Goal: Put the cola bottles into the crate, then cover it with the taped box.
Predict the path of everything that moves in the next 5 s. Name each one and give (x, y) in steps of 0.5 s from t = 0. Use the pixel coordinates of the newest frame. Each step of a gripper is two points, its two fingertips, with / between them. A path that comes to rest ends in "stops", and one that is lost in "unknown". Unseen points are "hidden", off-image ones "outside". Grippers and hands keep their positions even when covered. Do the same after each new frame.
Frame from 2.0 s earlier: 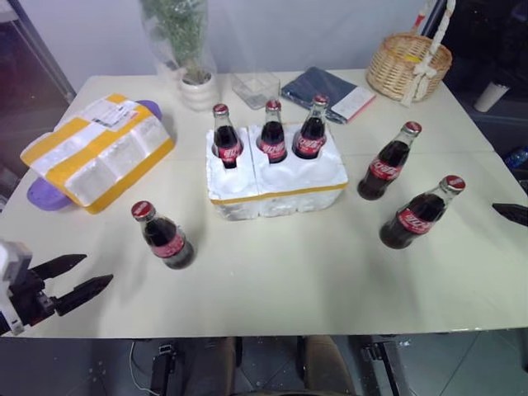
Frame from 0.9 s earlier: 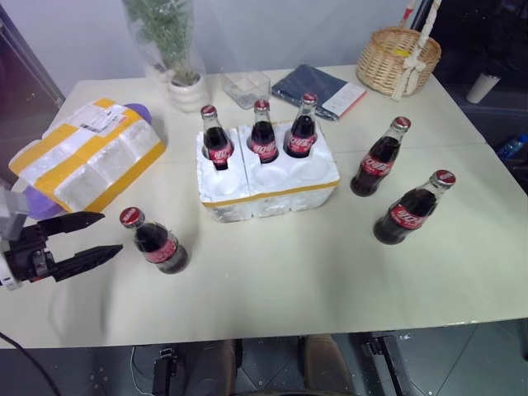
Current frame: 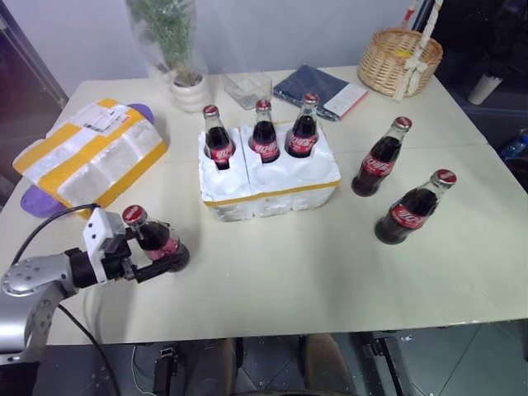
glass cola bottle: (163, 241) (150, 176) (183, 173) (215, 170) (229, 168) stops
glass cola bottle: (417, 215) (417, 215) (417, 215) (417, 215) (417, 215) (417, 215) (395, 192) (356, 155) (309, 129) (276, 159) (278, 162)
left gripper: (169, 225)/(182, 257) (165, 171)/(182, 194) (192, 168)/(207, 195) (219, 165)/(232, 197) (217, 171)/(225, 206) (227, 197)/(229, 236) (230, 195)/(232, 237) (231, 188)/(234, 229) (225, 178)/(231, 219) (212, 173)/(223, 214) (220, 172)/(228, 212)
right gripper: outside (490, 172)/(513, 152) (478, 185)/(502, 165) (467, 199)/(491, 178) (447, 216)/(472, 194) (416, 224)/(442, 204) (377, 200)/(403, 184) (330, 163)/(357, 149) (277, 136)/(306, 120) (252, 173)/(274, 153) (336, 157)/(360, 140)

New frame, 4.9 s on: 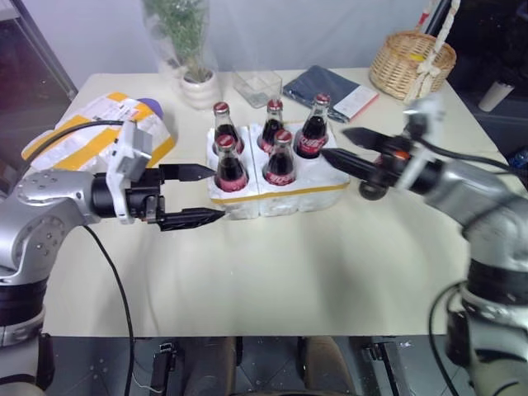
glass cola bottle: (385, 163) (385, 163) (385, 163) (385, 165) (364, 160) (338, 154) (319, 155) stops
white foam box with yellow tape: (97, 153) (97, 153) (97, 153) (97, 153) (97, 153) (97, 153) (97, 153) (97, 153) (97, 153) (97, 153) (102, 142)
left gripper: (217, 172)/(226, 213) (231, 168)/(236, 209) (237, 168)/(243, 210) (239, 170)/(245, 211) (239, 171)/(244, 212) (238, 172)/(244, 213) (237, 173)/(243, 214) (180, 168)/(193, 205) (75, 189)/(84, 206) (64, 180)/(71, 194) (71, 163)/(77, 176)
right gripper: (321, 151)/(342, 131) (396, 181)/(431, 174) (370, 163)/(403, 158) (363, 156)/(395, 153) (339, 155)/(369, 148) (311, 156)/(338, 144) (290, 160)/(317, 144) (339, 146)/(358, 119) (389, 163)/(406, 133) (393, 158)/(412, 126) (403, 164)/(423, 134)

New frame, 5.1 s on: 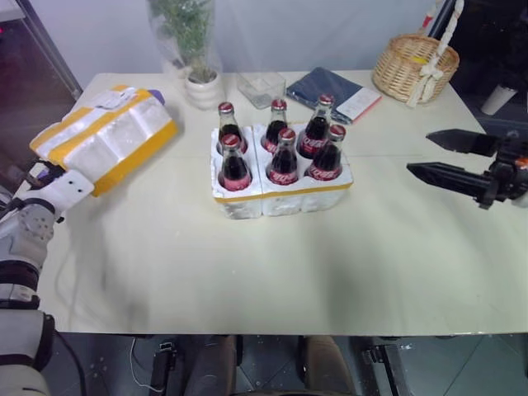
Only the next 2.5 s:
white foam box with yellow tape: (103, 139) (203, 90) (260, 81) (268, 104) (275, 128) (278, 137)
left gripper: (73, 160)/(78, 172) (137, 98)/(140, 111) (179, 87)/(182, 102) (176, 133)/(182, 160) (173, 179)/(182, 218) (163, 185)/(174, 226)
right gripper: (406, 166)/(426, 136) (416, 177)/(437, 150) (421, 183)/(443, 158) (415, 183)/(436, 157) (409, 182)/(430, 156) (404, 184)/(422, 155)

